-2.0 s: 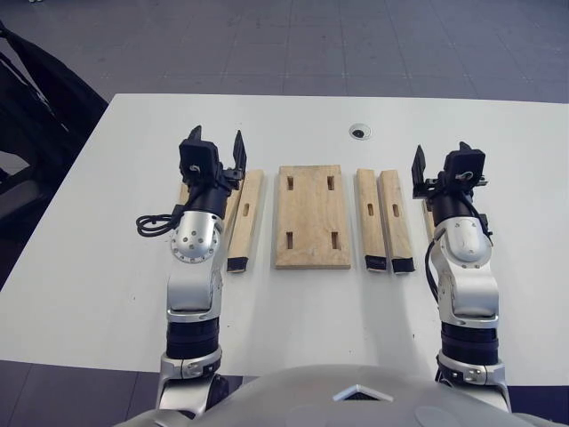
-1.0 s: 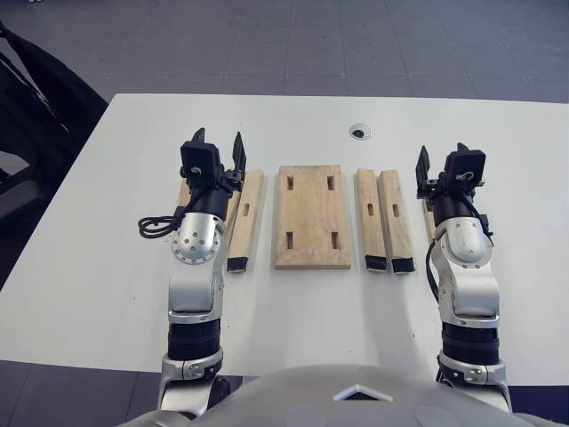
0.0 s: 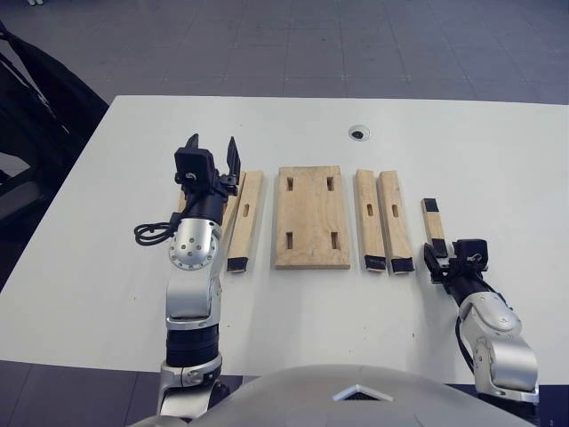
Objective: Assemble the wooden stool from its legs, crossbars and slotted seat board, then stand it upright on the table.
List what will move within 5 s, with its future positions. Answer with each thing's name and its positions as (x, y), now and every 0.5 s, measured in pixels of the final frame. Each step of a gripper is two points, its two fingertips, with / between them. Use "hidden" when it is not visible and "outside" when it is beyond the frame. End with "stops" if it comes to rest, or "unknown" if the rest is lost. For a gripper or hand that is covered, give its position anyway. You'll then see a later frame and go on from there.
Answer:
wooden crossbar with two black taped ends: (434, 228) (384, 187) (334, 146) (289, 115) (284, 127) (276, 129) (226, 151) (199, 177) (205, 181) (197, 171) (196, 177)
left gripper: (196, 133)/(233, 136) (229, 128)/(256, 125) (262, 123)/(279, 114) (289, 118)/(299, 105) (278, 114)/(288, 102) (259, 109)/(269, 98) (208, 132)/(221, 125) (185, 159)/(198, 154) (194, 162)/(208, 159) (183, 151)/(196, 146) (182, 157)/(196, 153)
right gripper: (426, 244)/(455, 242) (386, 209)/(409, 203) (346, 175)/(362, 164) (311, 150)/(323, 135) (306, 160)/(318, 144) (309, 171)/(321, 152) (335, 181)/(353, 162) (351, 184)/(373, 165) (351, 184)/(374, 165) (350, 188)/(371, 170) (349, 190)/(371, 172)

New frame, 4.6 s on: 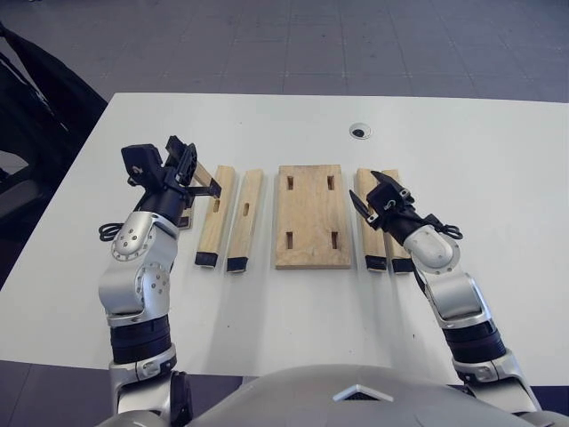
wooden crossbar with two black taped ends: (195, 168) (196, 179) (200, 181) (203, 183) (206, 182) stops
left gripper: (180, 149)/(193, 143) (182, 159)/(196, 156) (186, 162)/(200, 159) (190, 164)/(203, 161) (193, 163)/(207, 160) (197, 162)/(211, 159) (198, 161)/(213, 158) (195, 159)/(214, 157) (191, 156)/(214, 156) (186, 145)/(213, 145) (180, 94)/(205, 93)

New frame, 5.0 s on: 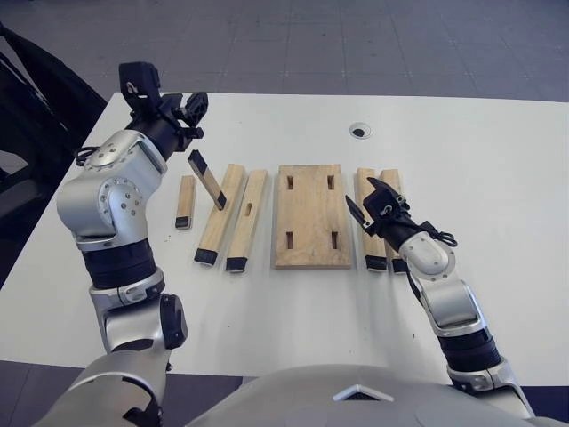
wooden crossbar with two black taped ends: (208, 180) (208, 180) (208, 180) (209, 179) (210, 179) (211, 178) (226, 137) (298, 6) (316, 16) (317, 22) (319, 29)
slotted wooden leg with black tip: (220, 214) (220, 214) (220, 214) (221, 214) (222, 213) (223, 213) (242, 176) (332, 57) (358, 64) (362, 70) (366, 77)
left gripper: (180, 94)/(205, 93) (155, 58)/(185, 57) (130, 22)/(165, 21) (138, 82)/(177, 85) (178, 220)/(217, 226) (193, 241)/(225, 244) (218, 211)/(240, 209) (297, 121)/(311, 113) (310, 133)/(324, 127) (310, 141)/(324, 135) (309, 148)/(324, 142)
right gripper: (345, 195)/(367, 177) (344, 195)/(366, 178) (343, 196)/(365, 178) (346, 196)/(368, 178) (352, 196)/(374, 178) (352, 195)/(375, 178) (361, 168)/(378, 161) (361, 96)/(347, 114) (367, 71)/(341, 100) (357, 77)/(337, 99) (347, 83)/(333, 99)

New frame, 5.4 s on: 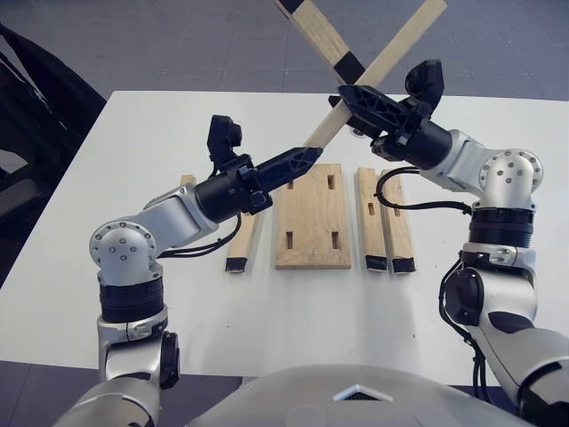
wooden crossbar with two black taped ends: (320, 35) (329, 61) (334, 86) (322, 104) (310, 122) (304, 132) (301, 138) (302, 139) (307, 135) (309, 135) (312, 134)
slotted wooden leg with black tip: (369, 82) (373, 96) (375, 109) (364, 122) (353, 134) (347, 141) (345, 145) (345, 146) (349, 143) (351, 142) (354, 142)
slotted wooden leg with black tip: (247, 221) (247, 221) (246, 220) (241, 219) (237, 218) stops
slotted wooden seat board: (312, 217) (312, 217) (310, 218) (299, 222) (288, 225) (284, 227) (285, 226) (286, 226) (288, 225) stops
left gripper: (309, 154)/(324, 149) (292, 186)/(306, 200) (277, 211)/(289, 241) (265, 209)/(272, 238) (254, 206)/(255, 234) (249, 206)/(249, 233) (250, 206)/(249, 232) (251, 206)/(250, 232) (252, 206)/(252, 231) (255, 206)/(255, 230) (257, 206)/(258, 229)
right gripper: (339, 88)/(329, 99) (342, 109)/(343, 114) (343, 129)/(352, 128) (334, 144)/(346, 139) (325, 159)/(339, 149) (320, 169)/(335, 156) (318, 175)/(333, 161) (318, 176)/(334, 162) (324, 177)/(339, 162) (331, 186)/(346, 168) (338, 196)/(353, 174)

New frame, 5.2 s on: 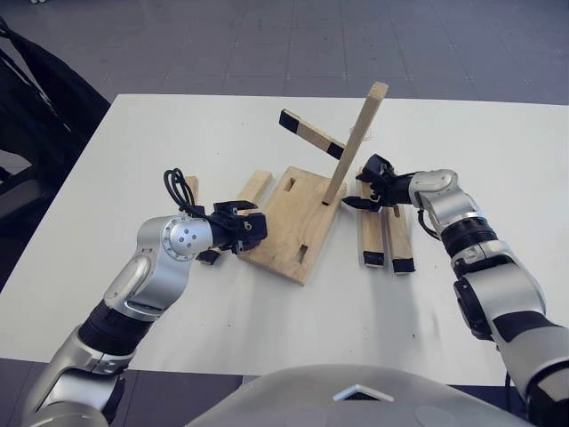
wooden crossbar with two black taped ends: (313, 134) (292, 125) stops
slotted wooden leg with black tip: (355, 141) (336, 120) stops
slotted wooden seat board: (293, 224) (300, 216) stops
slotted wooden leg with black tip: (397, 222) (397, 222) (397, 222) (397, 222) (397, 222) (397, 222) (397, 222) (397, 222) (404, 219) (453, 142) (377, 47)
left gripper: (258, 206)/(260, 229) (277, 208)/(277, 234) (278, 208)/(278, 234) (280, 209)/(280, 234) (282, 209)/(282, 235) (277, 182)/(285, 210) (262, 114)/(289, 147) (241, 104)/(275, 133) (235, 106)/(270, 133) (245, 97)/(284, 115) (311, 52)/(331, 22)
right gripper: (341, 200)/(356, 177) (357, 159)/(380, 144) (325, 0)/(336, 0) (321, 7)/(332, 5) (317, 13)/(329, 10) (350, 51)/(366, 50) (385, 179)/(414, 174) (388, 238)/(418, 231) (400, 243)/(430, 238) (443, 174)/(473, 176) (380, 94)/(407, 90)

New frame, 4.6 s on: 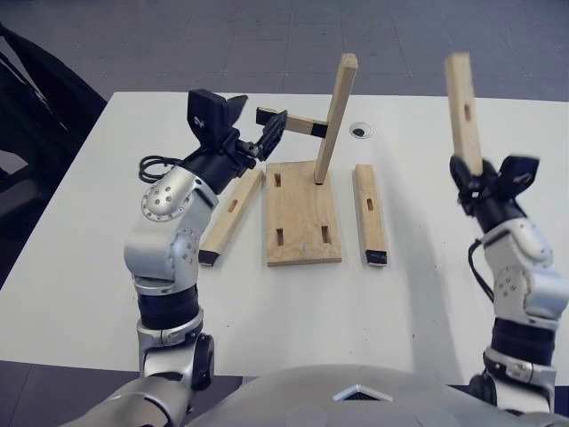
wooden crossbar with two black taped ends: (292, 123) (292, 123) (292, 123) (292, 123) (292, 123) (292, 123) (292, 123) (292, 123) (295, 126) (315, 141) (319, 144)
slotted wooden leg with black tip: (336, 120) (336, 120) (336, 120) (336, 120) (336, 120) (336, 120) (336, 120) (336, 120) (339, 120) (356, 127) (357, 126)
slotted wooden seat board: (302, 213) (302, 213) (302, 213) (302, 213) (302, 213) (302, 213) (302, 213) (302, 213) (308, 216) (334, 228) (344, 228)
slotted wooden leg with black tip: (370, 215) (370, 215) (370, 215) (370, 215) (370, 215) (370, 215) (370, 215) (370, 215) (370, 215) (381, 215) (388, 211)
slotted wooden leg with black tip: (465, 123) (356, 28) (332, 35) (313, 43) (314, 56) (294, 60) (226, 49) (153, 64) (168, 80) (229, 122) (259, 141)
left gripper: (247, 95)/(287, 110) (327, 41)/(342, 0) (327, 57)/(350, 10) (326, 68)/(352, 20) (320, 64)/(337, 33) (302, 71)/(318, 47) (224, 54)/(241, 30) (182, 85)/(207, 87) (193, 101)/(221, 110) (253, 137)/(271, 151) (277, 151)/(293, 164)
right gripper: (453, 157)/(483, 160) (362, 78)/(389, 73) (352, 95)/(376, 80) (345, 110)/(366, 88) (347, 119)/(367, 96) (348, 146)/(364, 123) (350, 210)/(357, 188) (331, 235)/(339, 211) (333, 232)/(332, 212) (369, 246)/(356, 225) (385, 239)/(370, 219)

